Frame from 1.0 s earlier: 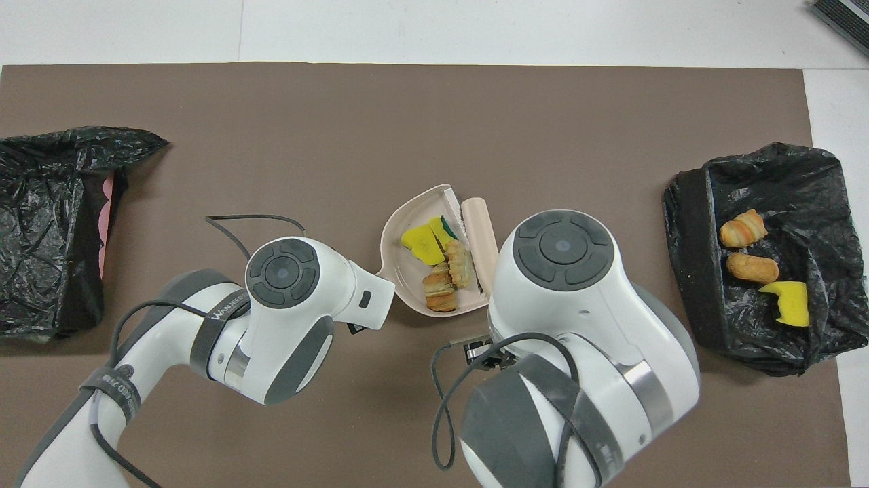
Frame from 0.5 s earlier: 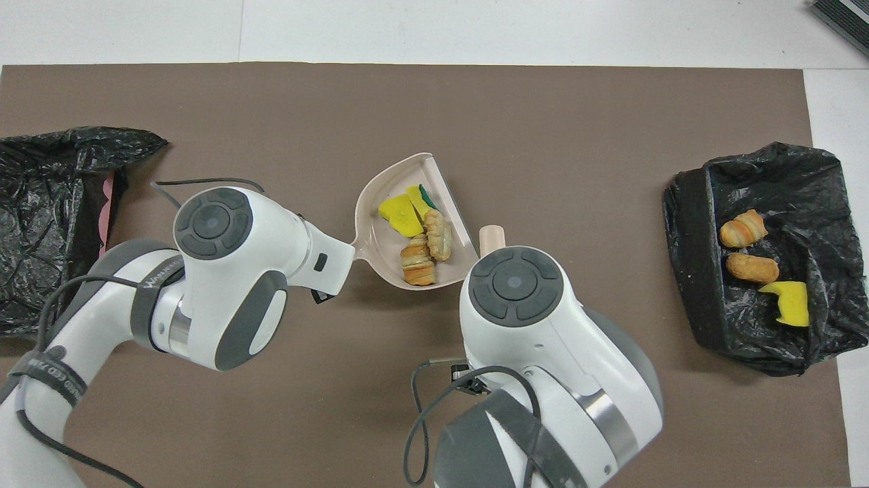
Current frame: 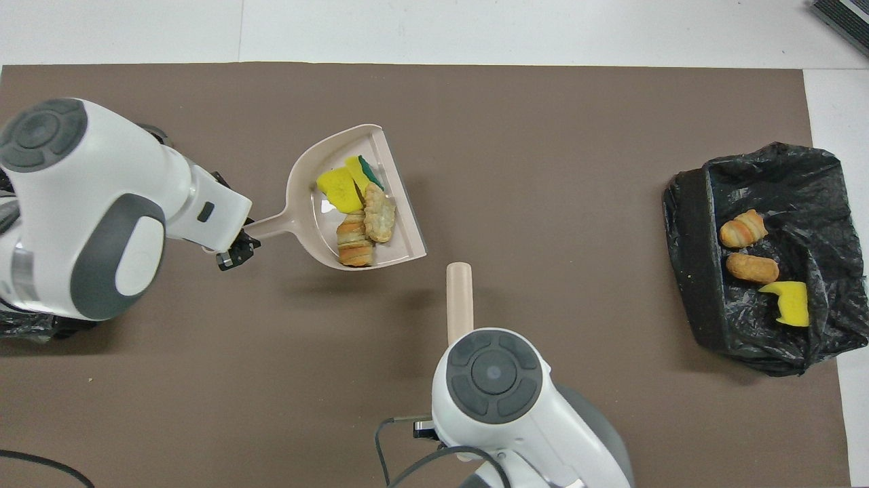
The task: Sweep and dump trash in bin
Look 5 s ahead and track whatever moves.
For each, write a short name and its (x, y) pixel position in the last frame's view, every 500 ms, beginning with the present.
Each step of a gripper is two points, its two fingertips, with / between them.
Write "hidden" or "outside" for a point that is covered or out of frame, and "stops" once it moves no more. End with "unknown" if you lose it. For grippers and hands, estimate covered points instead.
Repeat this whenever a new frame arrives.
beige dustpan: (345, 202) (264, 192) (157, 211) (55, 240) (16, 236) (0, 233) hidden hidden hidden (129, 198) (219, 186)
beige hand brush: (460, 342) (428, 387) (427, 407) (428, 413) (429, 416) (431, 421) stops
yellow sponge piece: (338, 190) (258, 179) (162, 194) (55, 221) hidden hidden (7, 211) (3, 220) (3, 220) hidden hidden
yellow and green sponge piece: (364, 175) (287, 164) (192, 182) (88, 212) (29, 214) hidden (54, 192) (54, 192) hidden hidden hidden
orange striped pastry: (354, 240) (270, 236) (168, 257) (56, 285) hidden hidden (49, 259) (49, 259) (49, 259) (49, 259) hidden
pale pastry: (379, 214) (298, 208) (197, 231) (90, 261) (30, 258) hidden (18, 278) (15, 277) (15, 277) (15, 277) hidden
robot's left gripper: (251, 242)/(246, 224) (160, 230)/(156, 211) (50, 239)/(50, 219) outside outside outside outside outside outside (37, 256)/(23, 239) (161, 260)/(142, 251)
robot's right gripper: (474, 433)/(456, 433) (436, 478)/(419, 478) outside outside outside outside (459, 457)/(406, 454) (560, 338)/(505, 325) (659, 243)/(600, 229) (765, 210)/(690, 199) (802, 236)/(721, 223)

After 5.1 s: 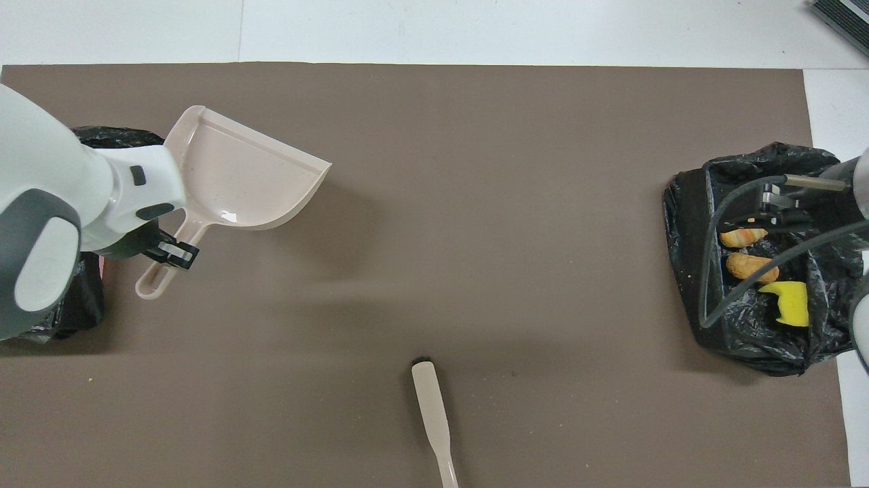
beige dustpan: (232, 184) (327, 187) (398, 205) (395, 212) stops
robot's left gripper: (179, 261)/(160, 253) (306, 268)/(285, 265) (392, 273)/(374, 271) (394, 273)/(378, 272) (392, 261)/(349, 261) (339, 231)/(283, 237) (237, 222)/(177, 222) (158, 226)/(93, 224) (98, 225)/(31, 224) (99, 234)/(28, 230) (81, 235)/(8, 232)
robot's right gripper: (806, 237)/(724, 223) (822, 246)/(737, 231) (822, 246)/(737, 231) (818, 253)/(733, 238) (851, 264)/(764, 246) (848, 269)/(761, 254) (841, 260)/(758, 247) stops

